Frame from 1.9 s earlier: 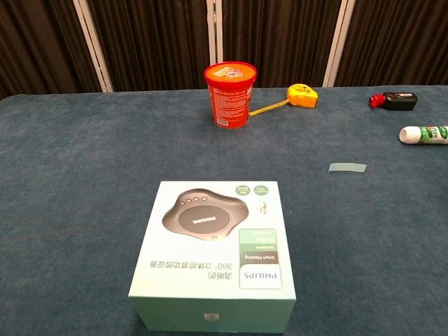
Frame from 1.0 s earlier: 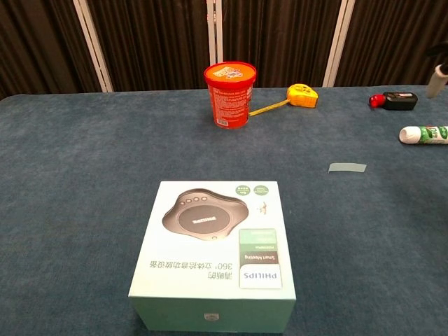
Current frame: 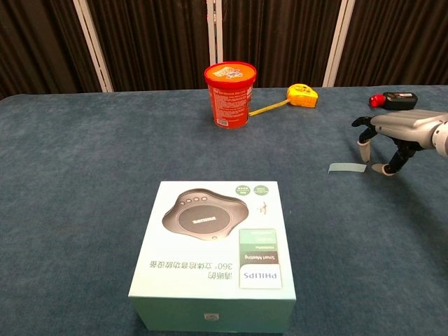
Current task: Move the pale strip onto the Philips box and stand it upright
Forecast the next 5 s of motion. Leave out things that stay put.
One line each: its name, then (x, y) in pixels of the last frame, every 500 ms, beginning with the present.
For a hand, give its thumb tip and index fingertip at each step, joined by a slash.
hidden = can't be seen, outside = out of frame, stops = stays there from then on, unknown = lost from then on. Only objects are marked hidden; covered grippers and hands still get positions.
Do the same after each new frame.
pale blue paper strip: (347, 167) (347, 167) (337, 166) (312, 144) (281, 163) (270, 192) (270, 209) (272, 213) stops
right robot hand: (372, 167)/(366, 162) (361, 169)/(356, 164) (348, 165)/(349, 161) (324, 142)/(326, 137) (296, 149)/(294, 146) (278, 175)/(267, 173) (276, 186)/(216, 149) (308, 145)/(221, 76) (435, 27)/(399, 0) outside outside
left robot hand: outside outside outside outside outside outside outside outside (0, 105)/(29, 62) (132, 114)/(180, 144) (249, 159)/(272, 202)

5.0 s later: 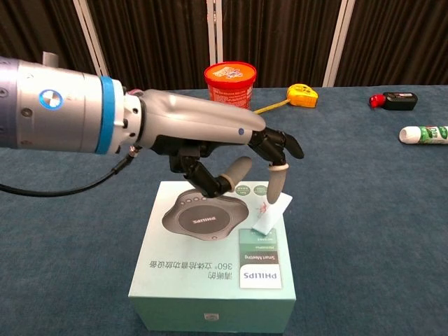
left robot hand: (249, 159)/(272, 202) (247, 177)/(265, 217) (244, 191)/(262, 231) (242, 188)/(260, 227) (237, 195)/(256, 234) (233, 192)/(253, 230) (231, 193)/(251, 232) (234, 195)/(254, 234) (237, 202)/(254, 241) (225, 195)/(247, 232) (229, 196)/(250, 234)

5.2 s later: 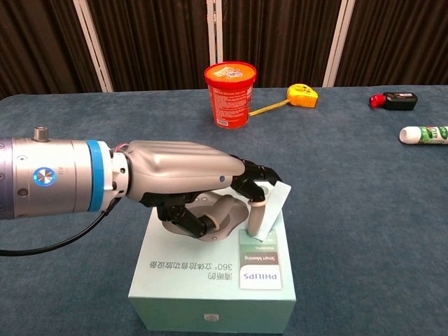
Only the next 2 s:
left robot hand: (231, 196)/(251, 234) (236, 195)/(256, 235) (231, 178)/(256, 210) (159, 114)/(197, 96) (12, 123)/(38, 24)

